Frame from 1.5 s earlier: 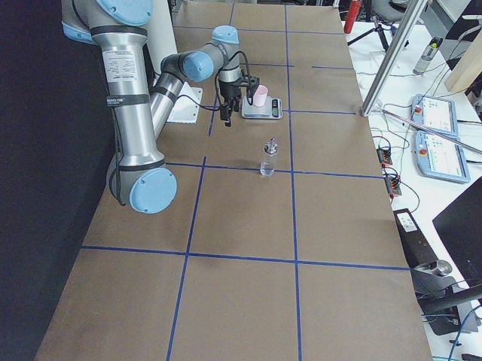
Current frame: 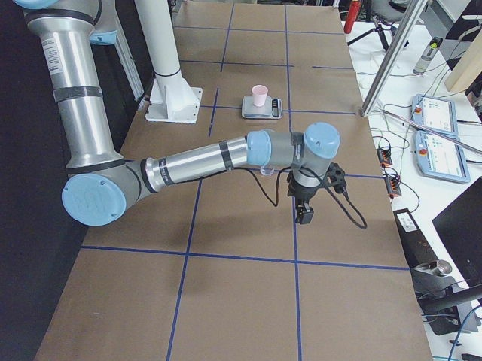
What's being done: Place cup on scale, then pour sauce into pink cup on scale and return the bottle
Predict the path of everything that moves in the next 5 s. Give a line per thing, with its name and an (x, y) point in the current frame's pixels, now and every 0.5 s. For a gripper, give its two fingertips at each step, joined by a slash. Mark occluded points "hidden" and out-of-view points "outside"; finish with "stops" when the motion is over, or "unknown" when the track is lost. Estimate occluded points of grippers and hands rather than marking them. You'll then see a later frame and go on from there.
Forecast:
robot's right gripper: (288, 210)/(296, 236) (279, 226)/(288, 252) (278, 227)/(284, 253) (278, 222)/(283, 248) (279, 223)/(283, 249) (278, 225)/(282, 251) stops

